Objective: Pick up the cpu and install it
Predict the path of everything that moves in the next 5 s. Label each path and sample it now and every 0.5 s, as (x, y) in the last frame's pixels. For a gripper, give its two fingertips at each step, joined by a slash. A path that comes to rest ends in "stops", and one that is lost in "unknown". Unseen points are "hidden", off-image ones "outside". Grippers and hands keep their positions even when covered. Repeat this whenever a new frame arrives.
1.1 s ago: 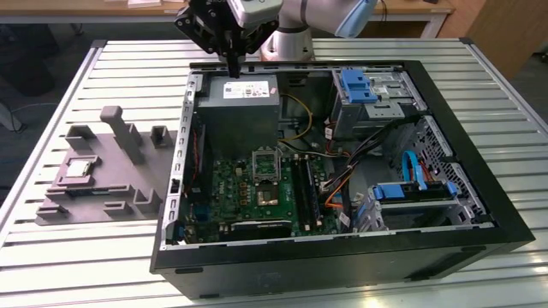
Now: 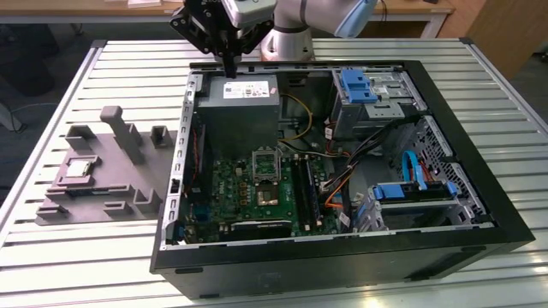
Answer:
gripper: (233, 77)/(232, 77) (231, 77)/(230, 77) (229, 78)/(228, 78) (227, 78)/(227, 78) (226, 78)/(226, 78) (225, 78)/(225, 78) stops

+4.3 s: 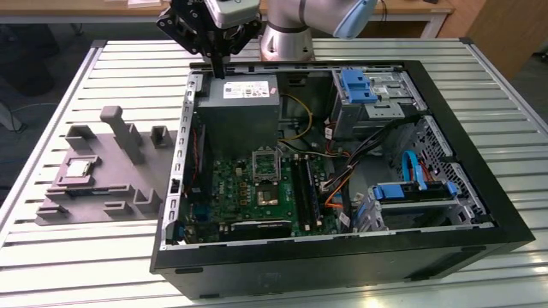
gripper: (222, 78)/(222, 78) (222, 78)/(221, 78) (221, 78)/(220, 78) (220, 78)/(219, 78) (219, 78)/(218, 78) (217, 78)/(216, 78) (214, 78)/(214, 78) stops

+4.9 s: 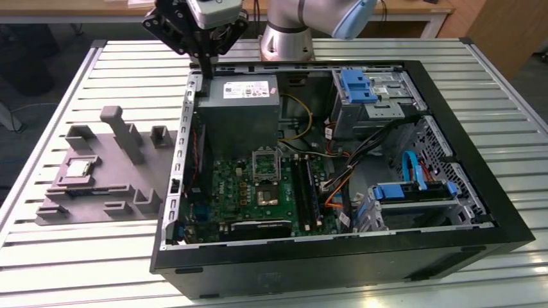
gripper: (211, 79)/(210, 79) (209, 79)/(209, 79) (208, 79)/(207, 79) (206, 79)/(206, 79) (205, 79)/(205, 79) (204, 79)/(204, 79) (203, 79)/(203, 79) (202, 79)/(201, 79) stops

